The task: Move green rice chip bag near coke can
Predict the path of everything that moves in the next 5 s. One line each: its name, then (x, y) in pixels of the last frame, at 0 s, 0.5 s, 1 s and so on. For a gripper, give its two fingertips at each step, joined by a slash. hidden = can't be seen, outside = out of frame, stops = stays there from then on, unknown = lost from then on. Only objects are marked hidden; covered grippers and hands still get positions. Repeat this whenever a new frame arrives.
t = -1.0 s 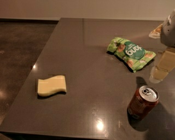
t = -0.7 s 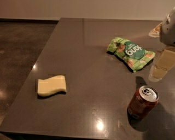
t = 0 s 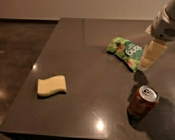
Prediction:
green rice chip bag: (131, 54) (131, 54) (131, 54) (131, 54) (131, 54) (131, 53) (131, 53) (131, 53) (132, 56) (135, 61) (139, 67)
robot gripper: (141, 69)/(146, 31) (134, 62)/(144, 31) (130, 57)/(143, 32) (129, 58)/(141, 34) (128, 59)/(139, 35) (127, 60)/(137, 39) (128, 59)/(135, 44) (130, 59)/(135, 48) (133, 59)/(138, 49) (138, 63)/(141, 52) (142, 68)/(144, 57)

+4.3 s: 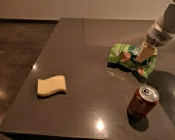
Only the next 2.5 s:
green rice chip bag: (133, 59) (137, 65) (141, 71) (145, 76) (147, 79) (148, 82)
robot gripper: (137, 61)/(140, 51) (141, 66)/(143, 55) (145, 72)/(146, 60) (148, 76)/(149, 64) (151, 80)/(151, 67) (153, 84)/(150, 62)

